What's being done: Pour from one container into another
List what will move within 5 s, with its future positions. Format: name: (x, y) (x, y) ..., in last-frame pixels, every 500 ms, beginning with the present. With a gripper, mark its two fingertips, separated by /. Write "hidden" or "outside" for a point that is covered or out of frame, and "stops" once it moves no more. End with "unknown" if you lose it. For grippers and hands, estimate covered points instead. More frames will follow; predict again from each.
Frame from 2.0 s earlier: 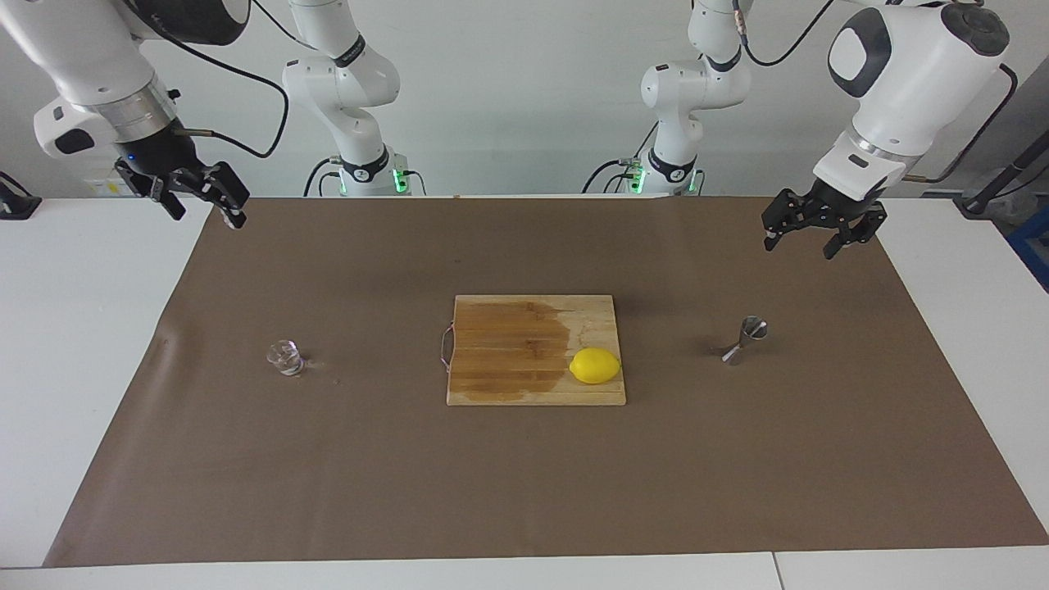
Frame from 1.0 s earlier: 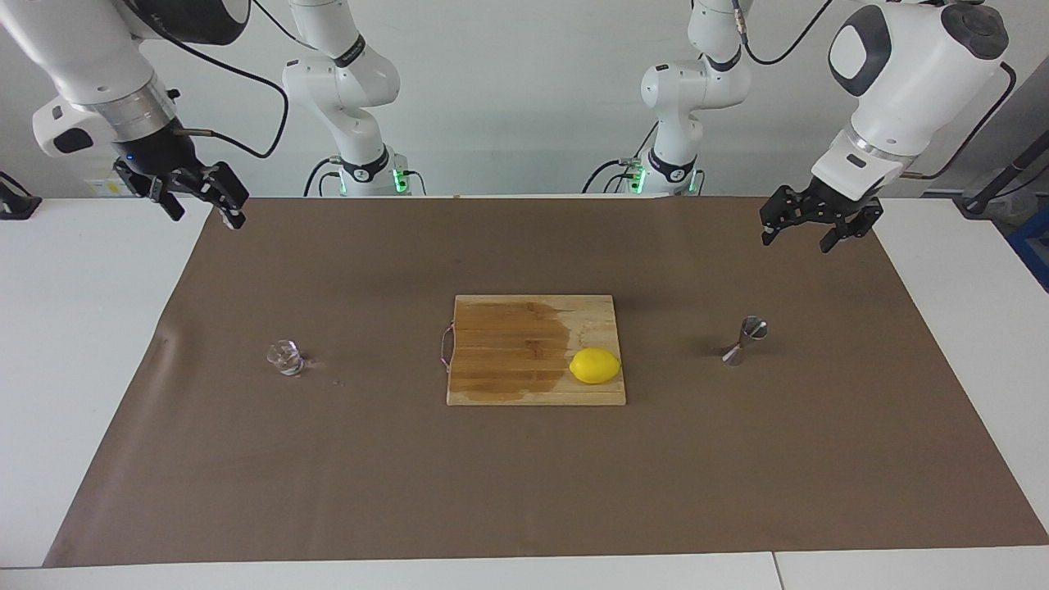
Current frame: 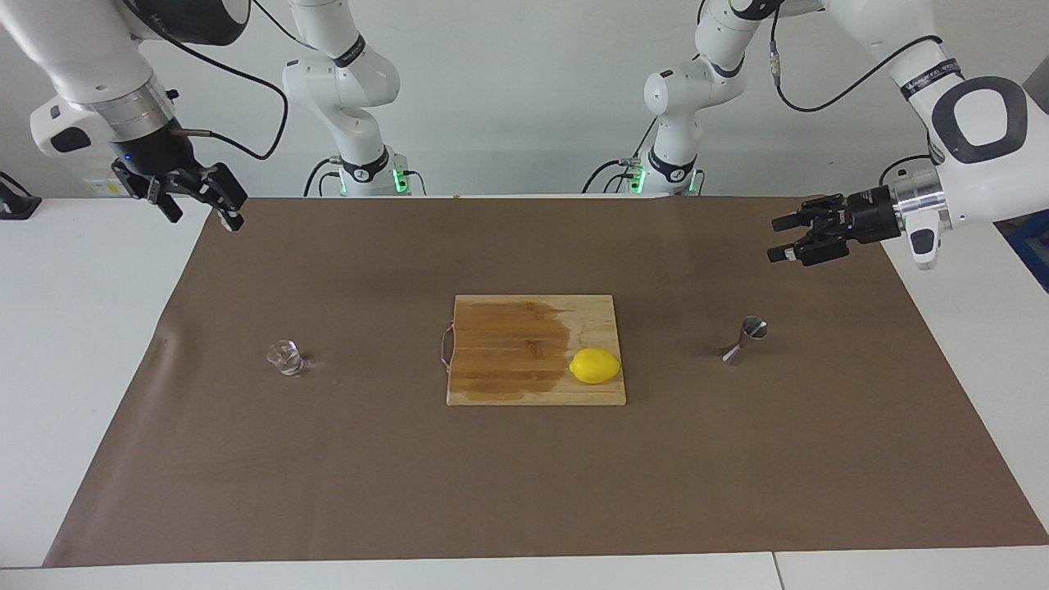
robot's left gripper: (772, 255)/(776, 227) (767, 278)/(763, 244) (789, 305)/(775, 263) (780, 312)/(764, 268) (776, 326)/(760, 281) (771, 342)/(756, 297) (766, 346)/(751, 302) (763, 349)/(747, 307) (758, 351)/(743, 309) (756, 352)/(740, 310) (765, 351)/(748, 310)

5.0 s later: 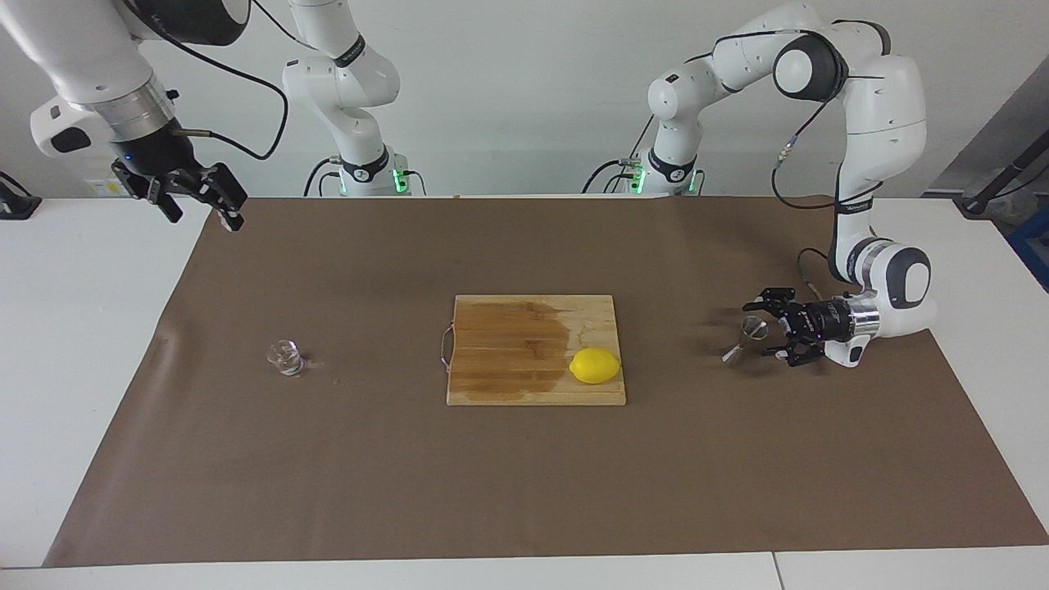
metal jigger: (744, 339) (744, 339) (744, 339) (744, 339) (744, 339) (744, 339) (744, 339) (739, 341) (726, 338) (673, 335) (617, 329)
robot's left gripper: (765, 351)/(748, 310) (765, 351)/(747, 310) (762, 350)/(744, 309) (758, 348)/(742, 313) (755, 348)/(742, 319) (756, 348)/(743, 320) (753, 346)/(743, 323) (750, 345)/(741, 324) (741, 342)/(732, 320) (685, 339)/(678, 316) (623, 336)/(618, 313)

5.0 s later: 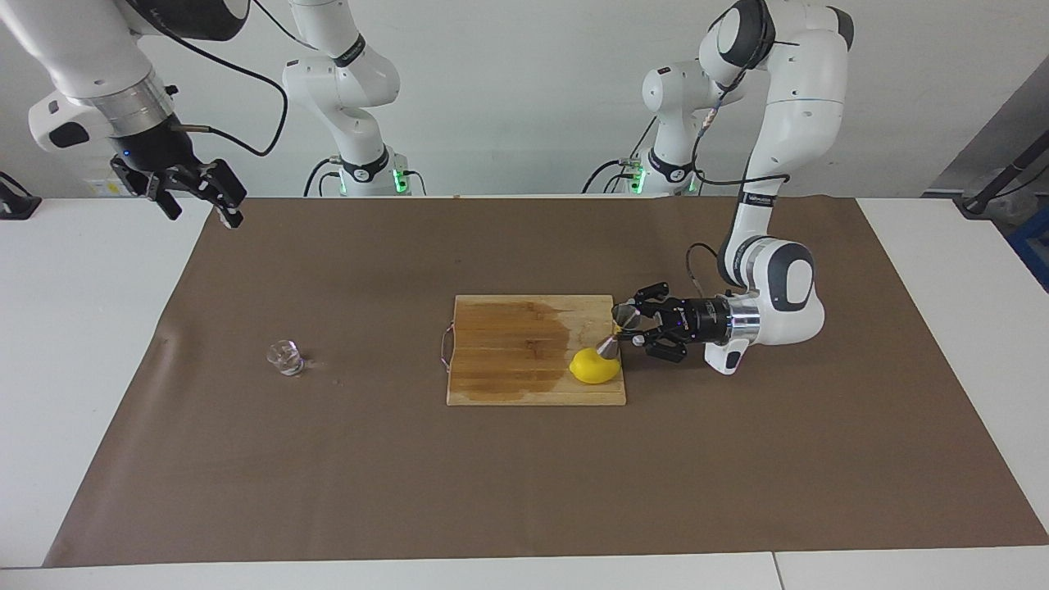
metal jigger: (618, 329) (600, 328) (534, 326) stops
robot's left gripper: (627, 337)/(621, 313) (575, 333)/(571, 310) (532, 331)/(529, 309) (528, 333)/(524, 311) (529, 335)/(525, 315) (531, 340)/(526, 319) (530, 340)/(526, 320) (538, 350)/(529, 310) (545, 352)/(536, 312) (591, 358)/(585, 320) (648, 332)/(654, 302)
robot's right gripper: (177, 214)/(235, 222) (177, 214)/(234, 222) (177, 214)/(234, 222) (177, 214)/(234, 222) (177, 214)/(234, 222) (177, 214)/(234, 222) (177, 214)/(234, 222) (177, 214)/(234, 222) (177, 214)/(234, 222) (169, 215)/(227, 223) (155, 218)/(214, 219)

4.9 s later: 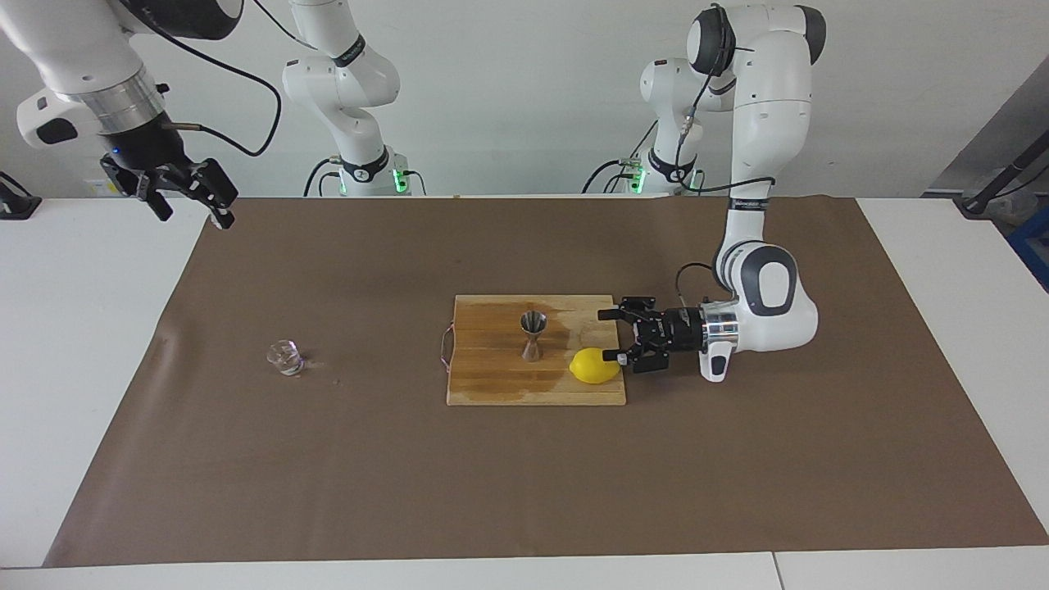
robot's left gripper: (635, 340)/(637, 307) (692, 297)/(709, 274) (707, 263)/(750, 257) (756, 262)/(816, 268) (753, 245)/(809, 251) (739, 242)/(792, 249) (748, 243)/(802, 249) (778, 239)/(833, 240) stops
robot's right gripper: (158, 215)/(218, 219) (166, 240)/(221, 228) (174, 264)/(224, 236) (205, 293)/(246, 255) (220, 301)/(254, 260) (225, 312)/(259, 271) (226, 327)/(255, 287) (228, 335)/(254, 294) (239, 335)/(262, 293) (242, 357)/(262, 313) (253, 363)/(271, 320)

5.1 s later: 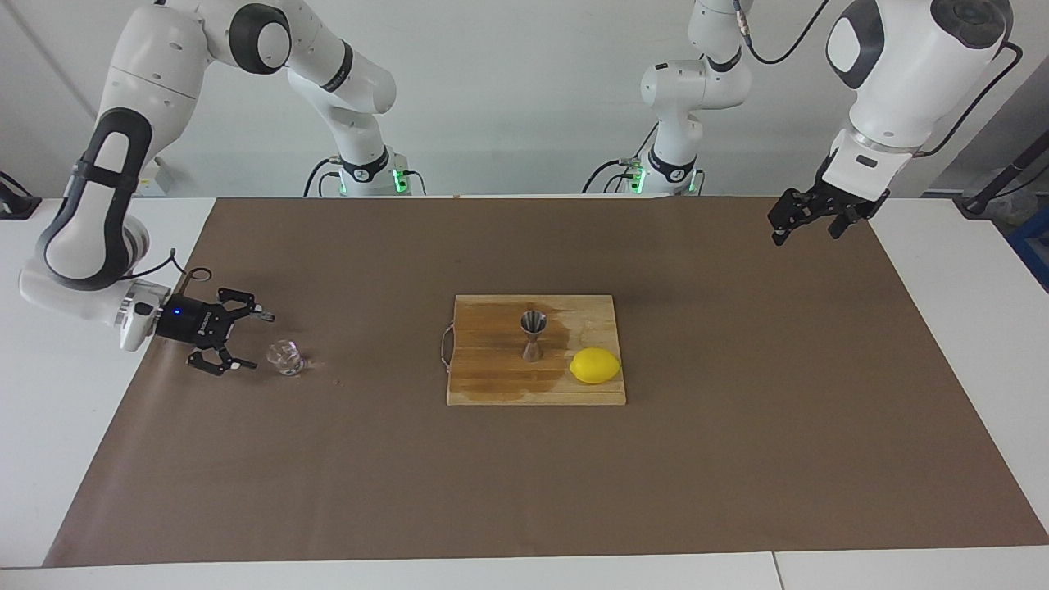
robot's right gripper: (258, 365)/(275, 322) (265, 371)/(280, 328) (272, 376)/(287, 333) (278, 378)/(293, 335) (279, 378)/(294, 335) (279, 380)/(294, 337) (278, 381)/(293, 340) (289, 382)/(302, 346) stops

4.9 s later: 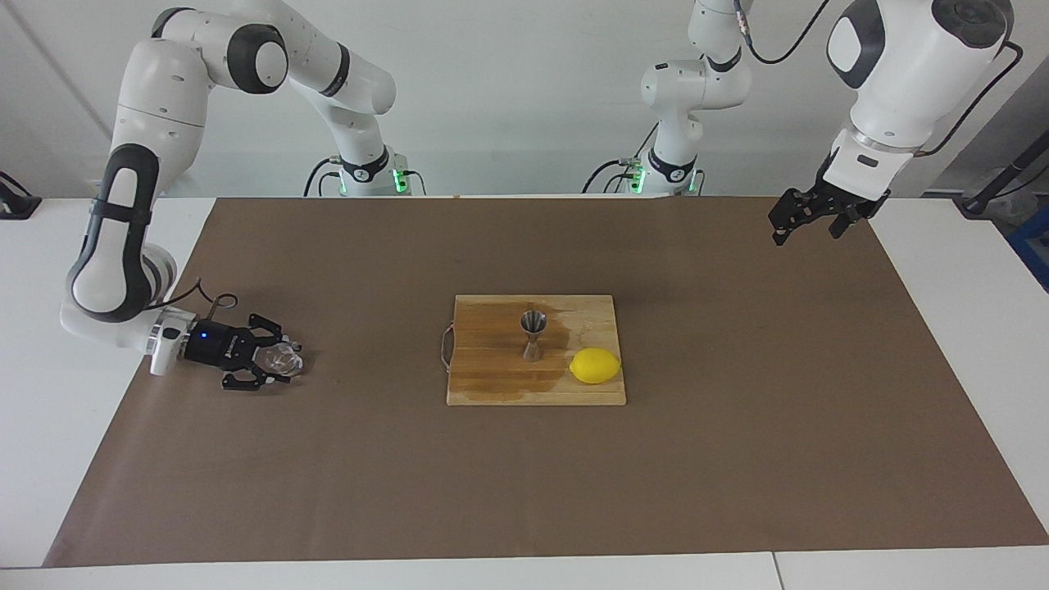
small clear glass: (285, 359) (285, 360) (284, 361) (299, 358) (331, 351) (399, 338) (465, 325) (492, 320) (496, 312) (477, 310) (456, 317)
robot's right gripper: (289, 379)/(300, 350) (292, 377)/(300, 353) (293, 377)/(300, 356) (303, 380)/(310, 359) (352, 373)/(359, 349) (427, 362)/(432, 338) (479, 346)/(482, 323) (502, 341)/(505, 318) (506, 338)/(509, 316) (489, 327)/(494, 304) (461, 341)/(470, 318)

